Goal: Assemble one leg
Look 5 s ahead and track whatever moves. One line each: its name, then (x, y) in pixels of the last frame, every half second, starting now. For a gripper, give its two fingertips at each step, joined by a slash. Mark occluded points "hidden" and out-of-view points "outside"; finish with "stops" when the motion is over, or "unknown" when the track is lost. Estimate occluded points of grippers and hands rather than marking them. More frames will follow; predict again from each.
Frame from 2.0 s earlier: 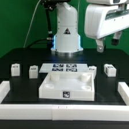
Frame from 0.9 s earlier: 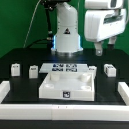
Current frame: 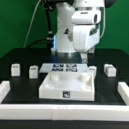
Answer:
white square tabletop: (68, 86) (68, 86) (68, 86) (66, 86) (64, 86) (68, 88) (78, 92) (88, 94) (94, 95) (98, 96) (98, 96)
gripper: (85, 64)/(88, 59) (75, 73)/(78, 67) (73, 81)/(76, 74) (74, 79)/(75, 77) (74, 78)/(74, 77) (74, 79)/(75, 78) (80, 83)/(80, 82) (84, 84)/(83, 84) (95, 86)/(95, 85) (96, 87)/(95, 84) (97, 90)/(94, 82)

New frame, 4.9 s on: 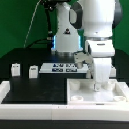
gripper: (97, 89)/(94, 82) (97, 90)/(93, 82) (98, 73)/(96, 67) (94, 72)/(98, 67) (96, 70)/(111, 67) (103, 68)/(120, 67) (101, 68)/(118, 67) (101, 64)/(117, 64) (101, 68)/(116, 67) (101, 70)/(116, 69) (105, 70)/(112, 69)

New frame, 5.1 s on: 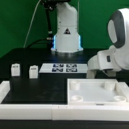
white table leg with tags: (110, 70) (110, 63) (110, 52) (110, 52) (108, 53) (112, 53) (117, 61) (117, 63) (113, 69) (120, 76) (123, 82)
gripper: (105, 70)/(112, 69) (104, 65)/(110, 64) (104, 51)/(112, 50) (105, 54)/(113, 53) (105, 54)/(113, 54) (107, 55)/(115, 54) (111, 65)/(120, 64) (109, 66)/(118, 65) (107, 71)/(116, 71) (114, 79)/(124, 78) (117, 85)/(126, 84)

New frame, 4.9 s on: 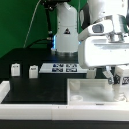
white table leg with tags: (123, 82) (122, 83) (122, 85) (122, 86) stops
gripper: (116, 84)/(125, 83) (115, 88)/(124, 86) (116, 89)/(125, 88) (110, 90)/outside (112, 82)/outside (113, 80)/outside (113, 80)/outside (113, 81)/outside (108, 80)/(128, 76) (109, 79)/outside (110, 81)/outside

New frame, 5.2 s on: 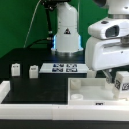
gripper: (113, 83)/outside (113, 86)/outside (118, 84)/(128, 82) (115, 83)/(127, 84) (118, 83)/(127, 85) (112, 82)/outside (110, 84)/outside (114, 84)/outside (116, 83)/(128, 84) (118, 83)/(127, 86) (112, 82)/outside

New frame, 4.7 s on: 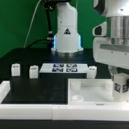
gripper: (118, 83)/(128, 86) (110, 83)/outside (111, 84)/outside (114, 85)/(128, 83) (116, 83)/(127, 85) (118, 83)/(127, 86) (111, 83)/outside (109, 84)/outside (109, 85)/outside (115, 84)/(125, 83) (115, 84)/(126, 85)

